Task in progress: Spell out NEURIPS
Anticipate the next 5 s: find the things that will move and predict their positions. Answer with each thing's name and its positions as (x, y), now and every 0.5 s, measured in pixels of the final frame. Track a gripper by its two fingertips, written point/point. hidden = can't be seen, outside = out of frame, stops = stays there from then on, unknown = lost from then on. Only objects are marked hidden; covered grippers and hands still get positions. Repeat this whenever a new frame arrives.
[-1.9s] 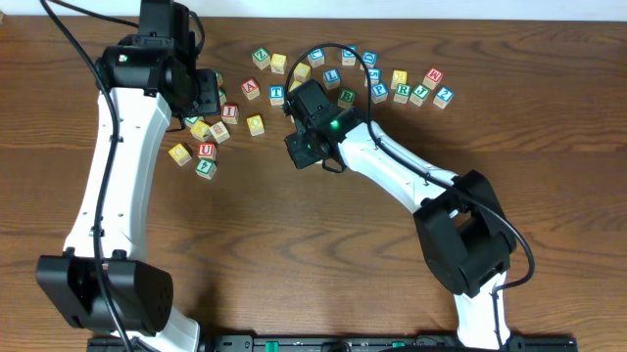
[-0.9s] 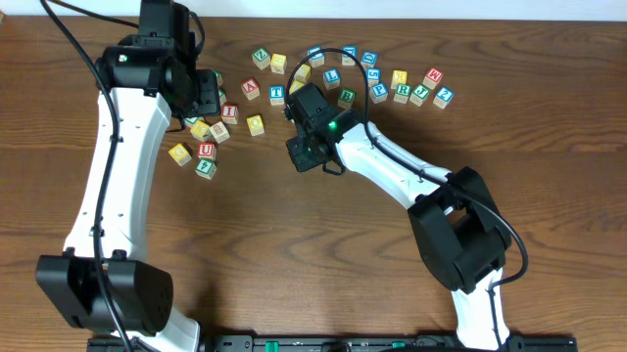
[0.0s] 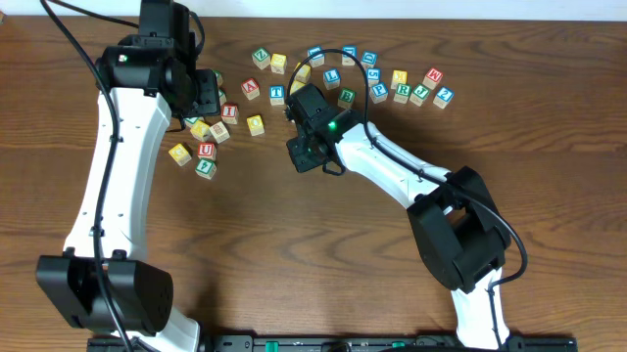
robot's left gripper: (185, 95)/(215, 94) (185, 95)/(215, 94) (185, 95)/(215, 94) (185, 95)/(215, 94) (185, 87)/(216, 84) (186, 88)/(215, 84) (186, 97)/(215, 93) (185, 97)/(215, 93) (186, 91)/(215, 87) (184, 82)/(214, 77) (190, 103)/(218, 99)
robot's right gripper: (304, 155)/(305, 155) (305, 155)/(306, 155) (318, 119)/(327, 116) (340, 122)/(386, 116) (334, 108)/(381, 101) (335, 106)/(380, 100) (335, 109)/(382, 102) (337, 114)/(384, 108) stops

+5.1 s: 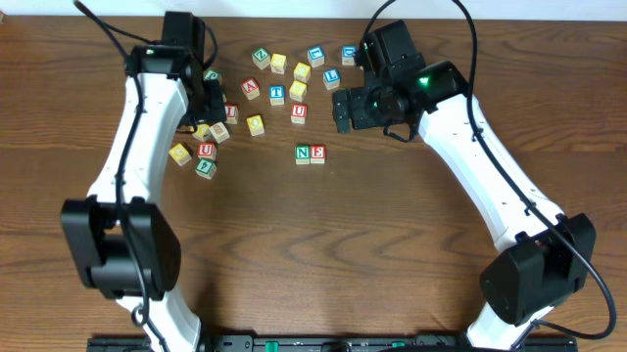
robot's left gripper: (193, 112)/(220, 108) (191, 129)/(217, 125) (202, 142)/(224, 139) (206, 146)/(224, 143) (209, 145)/(224, 143) (210, 144)/(223, 142) (213, 130)/(226, 128) (300, 121)/(314, 122) (352, 135)/(366, 137) (350, 153)/(364, 154) (346, 150)/(362, 151)
robot's right gripper: (336, 115)/(383, 108) (338, 119)/(385, 112) (339, 120)/(385, 113) (339, 121)/(385, 114) (339, 121)/(385, 114) (338, 119)/(385, 112) (355, 108)/(401, 104) (406, 93)/(453, 99) (421, 97)/(469, 106) (422, 101)/(469, 110) (422, 103)/(470, 112)

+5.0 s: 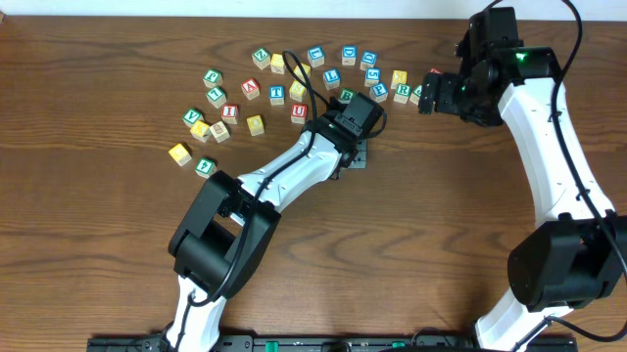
robot's left gripper: (346, 150)/(362, 151) (342, 145)/(359, 147) (255, 89)/(275, 86) (197, 93)/(216, 87) stops
robot's right gripper: (422, 103)/(470, 112) (421, 104)/(469, 112) (405, 105)/(445, 111) (379, 132)/(381, 132) (377, 146)/(377, 146) (364, 154)/(364, 154) (354, 156)/(354, 156) (350, 156)/(350, 156) (346, 152)/(346, 152) (347, 157)/(347, 157) (342, 164)/(342, 164)

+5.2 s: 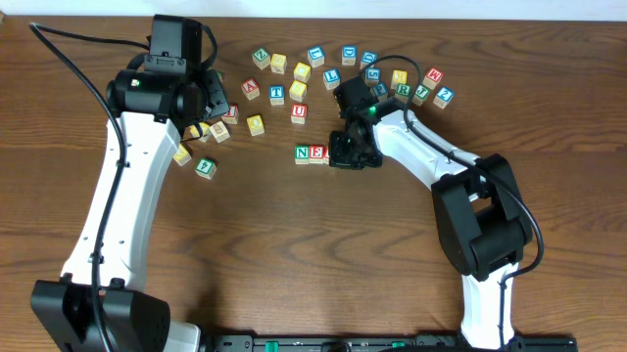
robot's left gripper: (198, 96)/(217, 91) (198, 96)/(217, 91) (198, 96)/(217, 91) (198, 96)/(217, 91) (198, 96)/(217, 91) (198, 96)/(217, 91) (198, 96)/(217, 91) (198, 88)/(217, 82) (198, 78)/(217, 72) stops
robot's right gripper: (341, 163)/(341, 163) (340, 161)/(340, 161) (348, 146)/(348, 146) (340, 143)/(341, 143) (334, 142)/(334, 142) (328, 143)/(328, 143) (327, 136)/(331, 135) (341, 122)/(356, 121) (343, 91)/(368, 88) (351, 91)/(379, 88) (351, 92)/(381, 88)

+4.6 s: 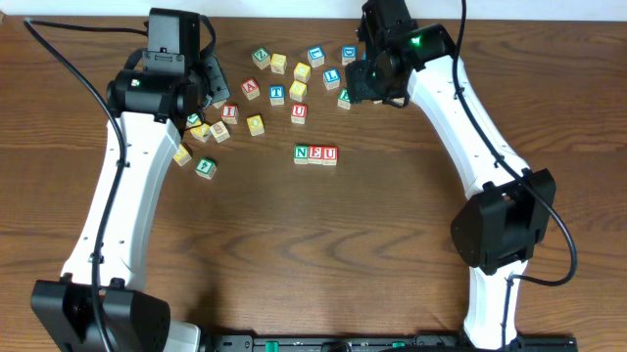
robot's left gripper: (198, 77)/(217, 71) (198, 77)/(217, 71) (198, 76)/(217, 70) (198, 76)/(217, 70) (198, 76)/(217, 70) (210, 88)/(228, 83) (212, 89)/(230, 85) (213, 88)/(231, 86) stops
robot's right gripper: (350, 91)/(380, 88) (351, 92)/(380, 88) (349, 81)/(378, 76) (350, 69)/(379, 66) (347, 73)/(374, 73) (347, 74)/(375, 74) (347, 77)/(376, 77) (347, 80)/(378, 80) (347, 82)/(378, 81) (348, 85)/(380, 85) (379, 81)/(413, 84)

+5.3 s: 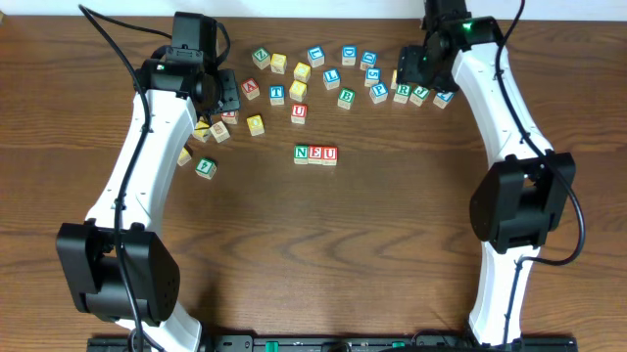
green R block: (402, 93) (402, 93) (402, 93) (402, 94) (402, 94) (401, 102) (390, 129) (371, 142) (353, 155) stops
robot's right gripper: (402, 75)/(433, 80) (396, 72)/(416, 76) (393, 73)/(411, 77) (394, 82)/(411, 85) (398, 90)/(409, 92) (399, 100)/(408, 101) (381, 129)/(389, 129) (353, 149)/(363, 148) (347, 156)/(358, 155) (343, 156)/(356, 156) (349, 142)/(361, 141)

